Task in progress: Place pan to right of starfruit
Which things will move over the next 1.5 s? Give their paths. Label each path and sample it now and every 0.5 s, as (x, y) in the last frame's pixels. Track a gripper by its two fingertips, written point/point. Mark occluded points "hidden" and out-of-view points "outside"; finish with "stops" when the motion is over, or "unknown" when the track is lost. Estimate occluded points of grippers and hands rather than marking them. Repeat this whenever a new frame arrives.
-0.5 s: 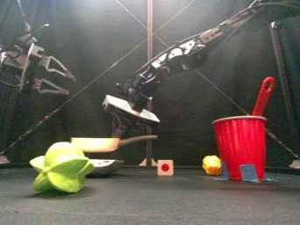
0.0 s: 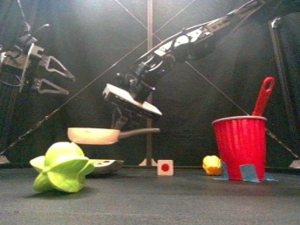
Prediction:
cream pan with gray handle: (100, 135) (117, 102) (188, 84) (246, 132)
right gripper: (112, 135)/(115, 136) (137, 100)/(142, 101) (202, 85)/(208, 86) (242, 134)/(247, 132)

